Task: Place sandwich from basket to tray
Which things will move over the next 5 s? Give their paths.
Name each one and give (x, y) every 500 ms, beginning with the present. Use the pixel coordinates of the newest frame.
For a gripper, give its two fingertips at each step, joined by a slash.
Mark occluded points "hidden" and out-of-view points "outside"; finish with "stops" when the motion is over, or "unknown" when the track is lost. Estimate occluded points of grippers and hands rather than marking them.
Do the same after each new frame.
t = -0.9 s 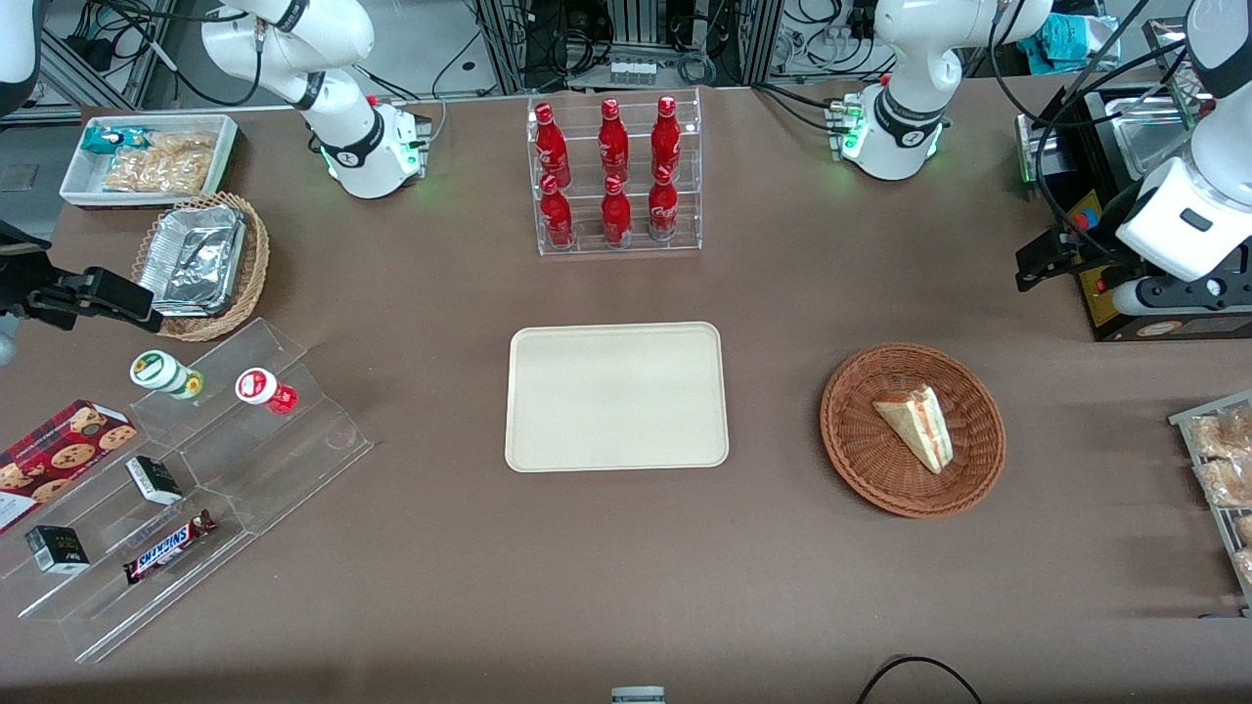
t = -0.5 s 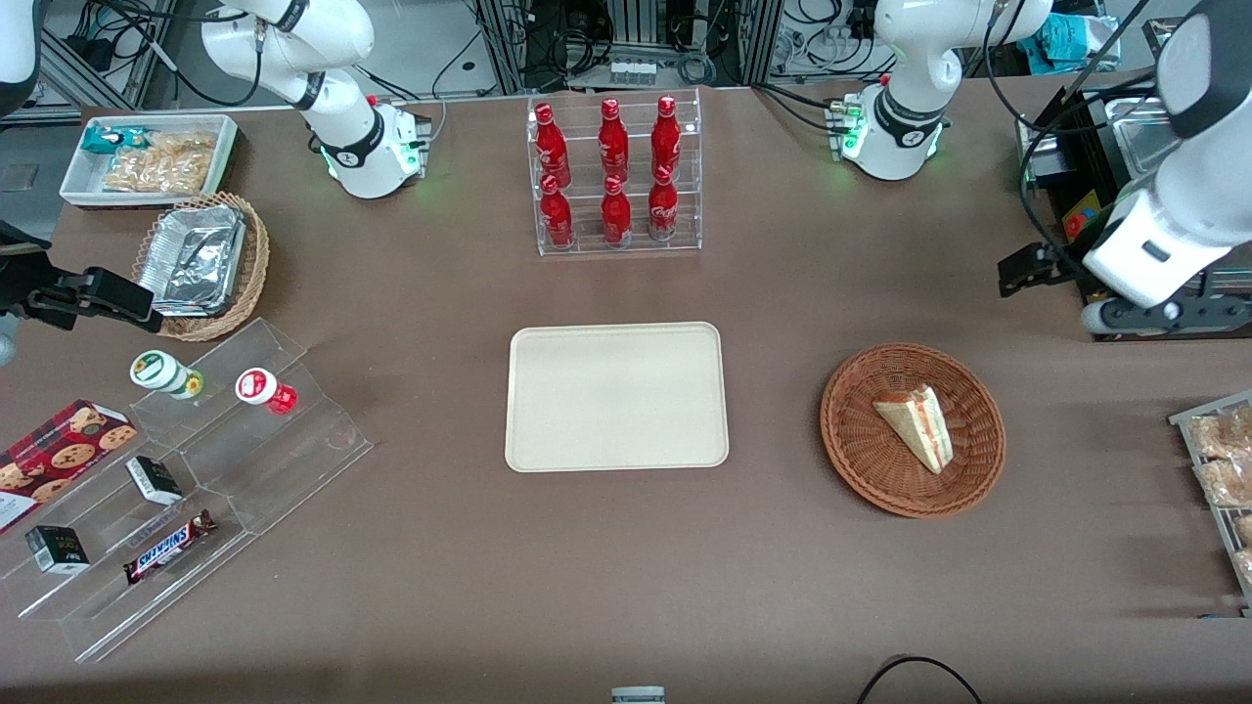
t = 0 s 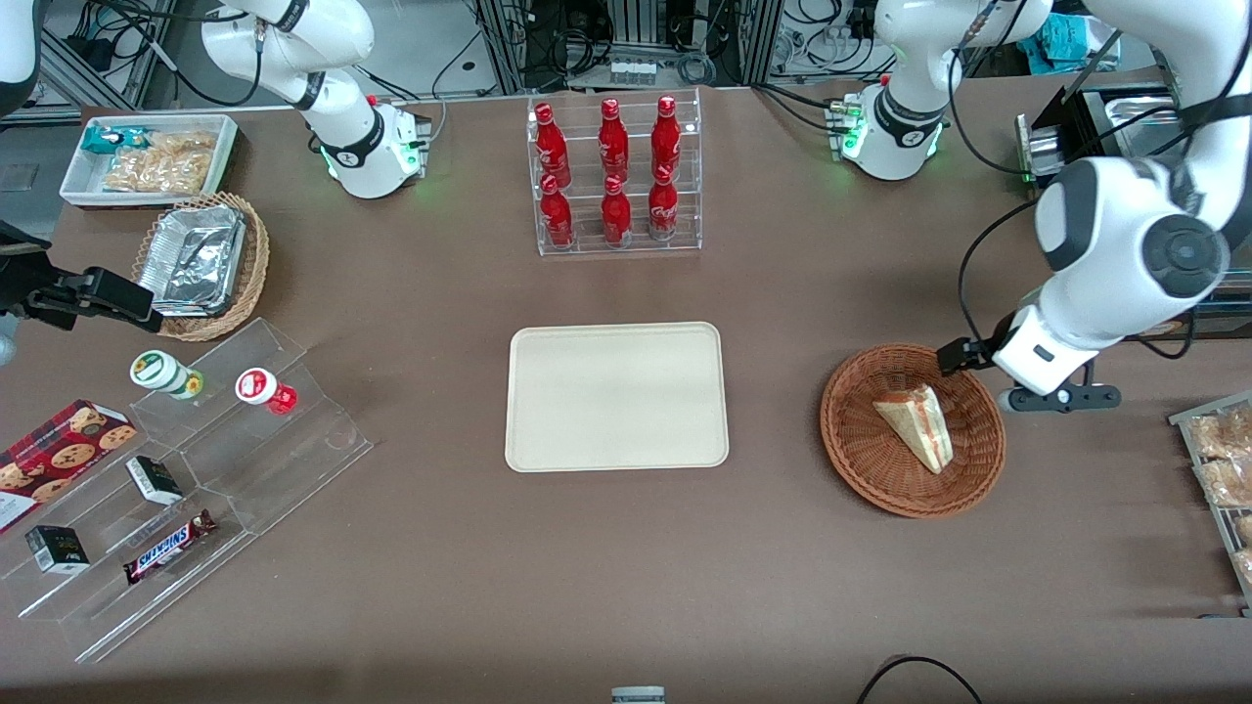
triangular sandwich: (917, 424) (917, 424) (917, 424) (917, 424) (921, 423) (856, 420) (748, 415) (648, 399) (629, 392) stops
gripper: (946, 371)/(1007, 368) (927, 400)/(972, 373) (902, 418)/(934, 381) (896, 421)/(922, 391) (909, 416)/(918, 405) (859, 384)/(868, 379) (736, 376)/(744, 374) (638, 362)/(646, 361) (622, 365)/(629, 364) (602, 370)/(635, 364) (649, 349)/(706, 338)

